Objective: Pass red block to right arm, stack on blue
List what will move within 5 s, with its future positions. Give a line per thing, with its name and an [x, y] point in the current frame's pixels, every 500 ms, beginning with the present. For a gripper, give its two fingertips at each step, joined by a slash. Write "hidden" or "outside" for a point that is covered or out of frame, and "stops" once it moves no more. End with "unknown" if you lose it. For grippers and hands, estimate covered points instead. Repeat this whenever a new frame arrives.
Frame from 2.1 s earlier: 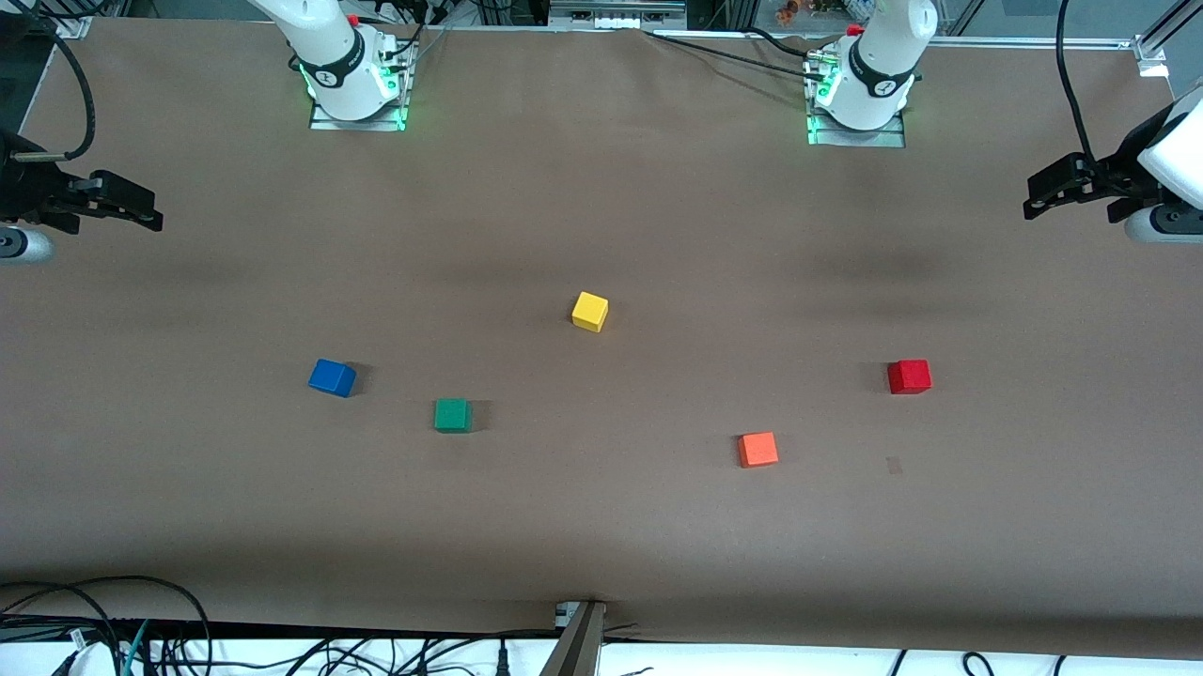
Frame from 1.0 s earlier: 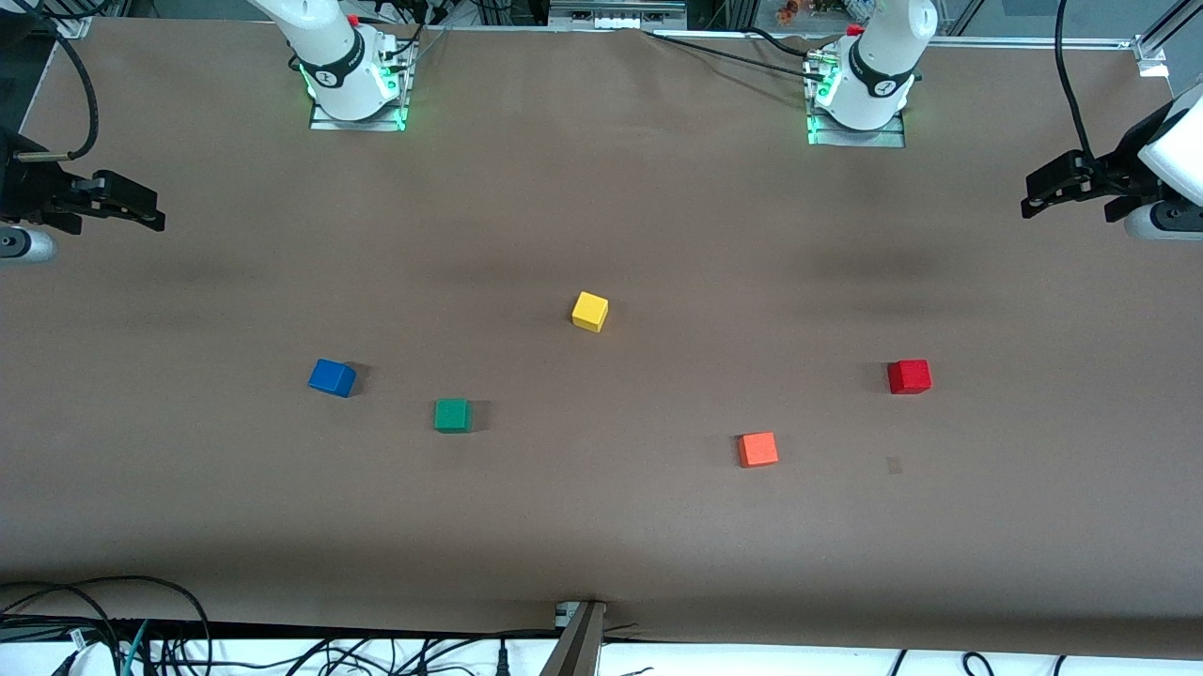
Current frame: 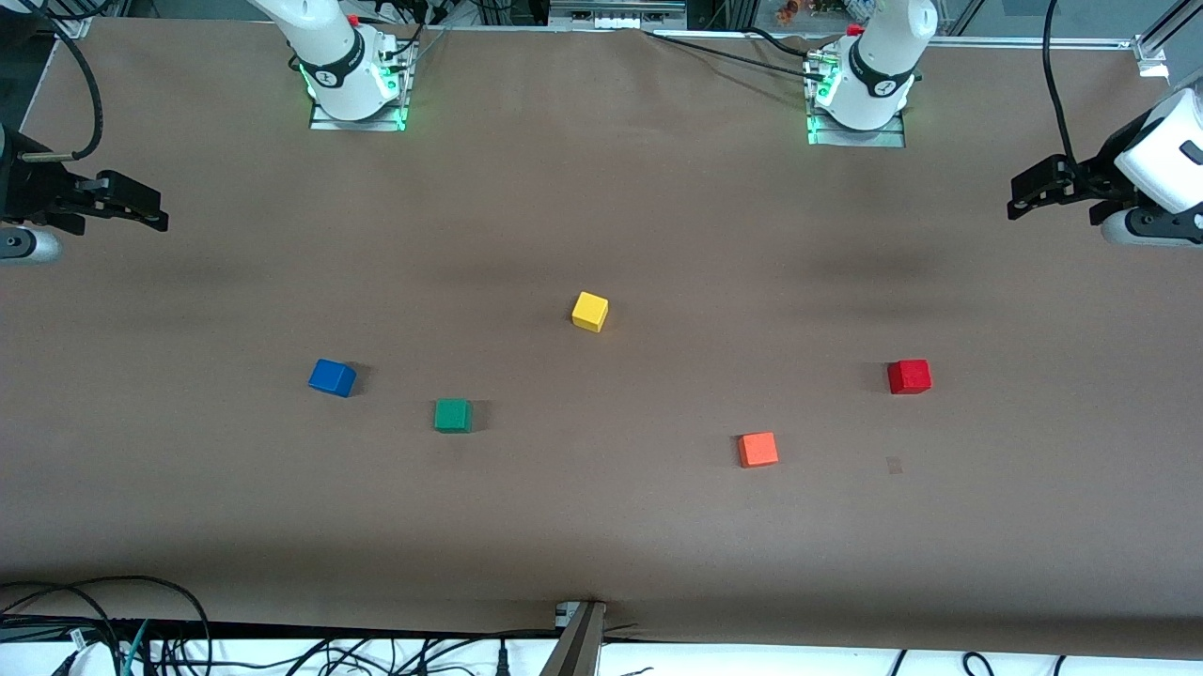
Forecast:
red block: [910, 377] [910, 377] [910, 377] [910, 377] [910, 377] [910, 377] [910, 377] [912, 376] [917, 374] [907, 365] [882, 345]
robot's left gripper: [1012, 212]/[1088, 217] [994, 250]/[1066, 254] [974, 271]/[1041, 277] [958, 343]/[1015, 348] [914, 380]/[963, 382] [888, 374]/[935, 378] [887, 374]/[932, 379] [899, 375]/[928, 378] [906, 369]/[936, 377] [896, 355]/[929, 369] [867, 322]/[898, 348]
robot's right gripper: [87, 228]/[163, 225] [90, 230]/[165, 227] [89, 234]/[165, 231] [113, 246]/[186, 241] [174, 257]/[241, 246] [191, 265]/[255, 255] [299, 302]/[347, 291] [382, 322]/[420, 315] [446, 336]/[476, 332] [521, 332]/[542, 338] [588, 321]/[605, 336]

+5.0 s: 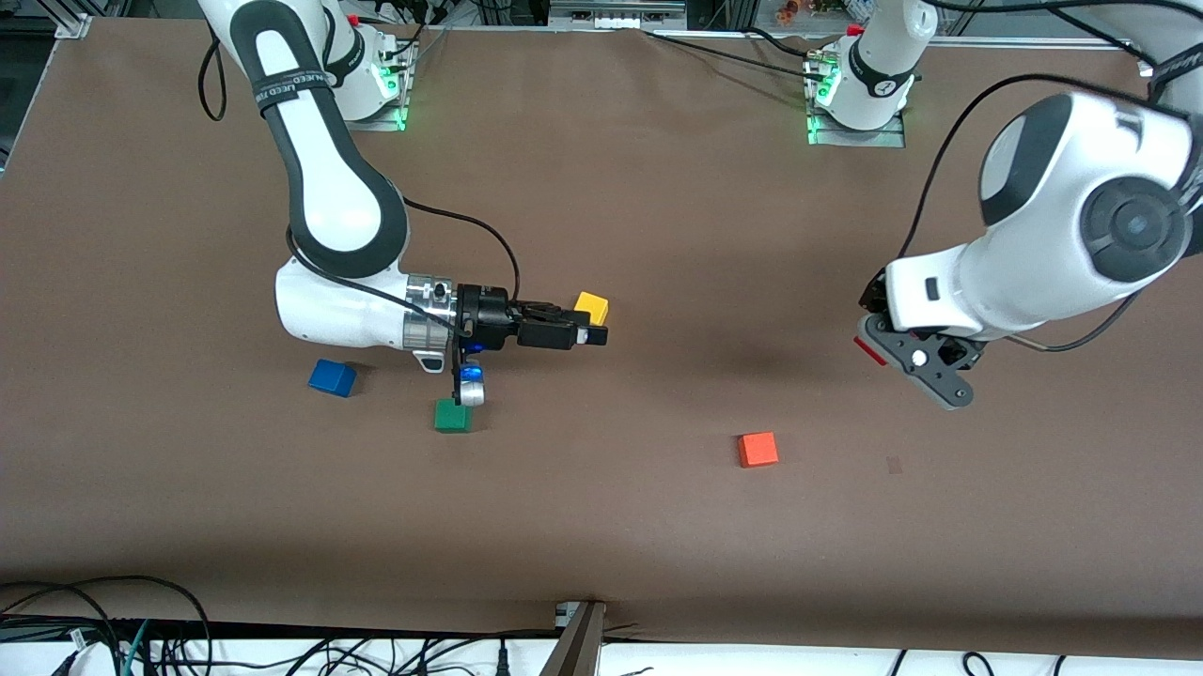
red block: [880, 344] [908, 340] [902, 350] [822, 338] [743, 325] [671, 315] [658, 325] [647, 331] [636, 335] [593, 344] [452, 362]
robot's left gripper: [869, 321]/[901, 348] [893, 319]/[917, 352] [894, 325]/[904, 365] [833, 305]/[827, 351] [738, 289]/[724, 332] [669, 291]/[656, 330] [657, 304]/[645, 342] [647, 304]/[634, 342] [647, 304]/[634, 342] [698, 324]/[681, 389] [846, 337]/[846, 411]
robot's right gripper: [589, 321]/[606, 336] [614, 320]/[624, 339] [641, 315]/[650, 336] [657, 309]/[667, 329] [668, 309]/[672, 328] [678, 304]/[681, 322] [668, 315]/[670, 334] [654, 334]/[658, 347] [655, 335]/[659, 347] [602, 359]/[616, 365] [427, 376]/[456, 376]

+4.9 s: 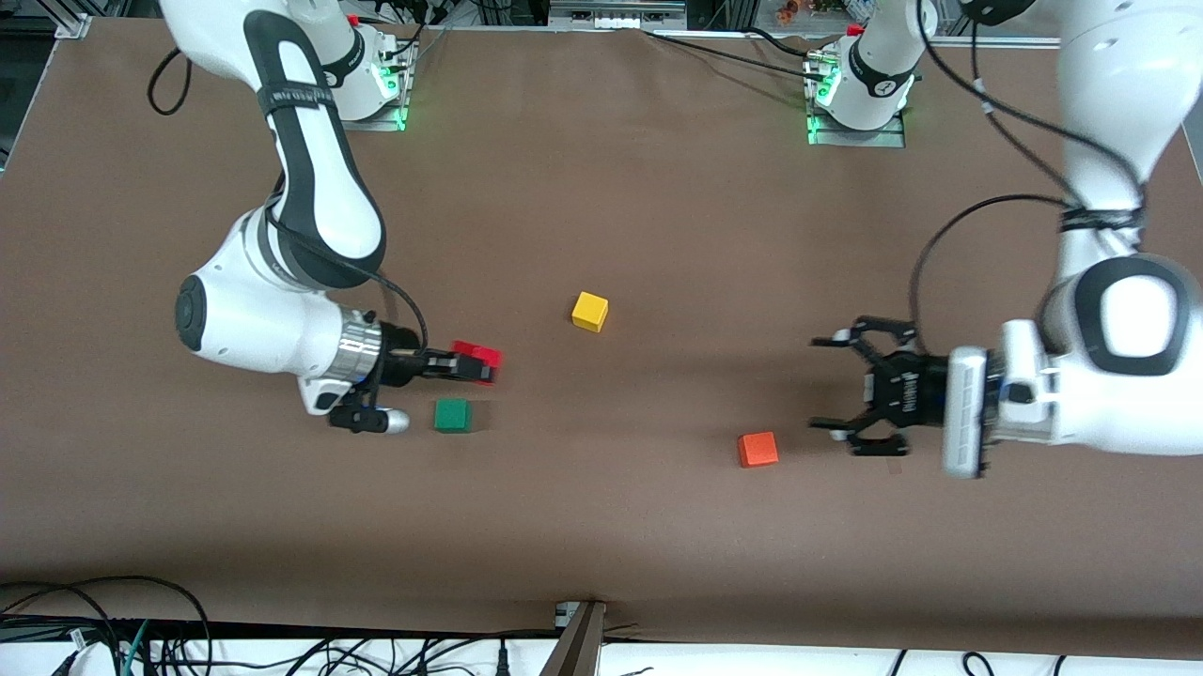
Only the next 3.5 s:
red block: [477, 362] [379, 363] [343, 368] [321, 372] stops
robot's left gripper: [806, 344]/[804, 418] [963, 332]/[977, 402] [1111, 266]/[1157, 335] [1111, 187]/[1193, 232] [1090, 178]/[1177, 208] [1040, 180]/[1126, 200] [1029, 174]/[1108, 183] [1015, 203]/[1091, 211]
robot's right gripper: [469, 375]/[495, 376] [357, 377]/[392, 375] [317, 384]/[351, 382] [295, 384]/[329, 384] [305, 382]/[336, 384] [295, 384]/[337, 387] [253, 393]/[309, 396] [187, 346]/[252, 343]

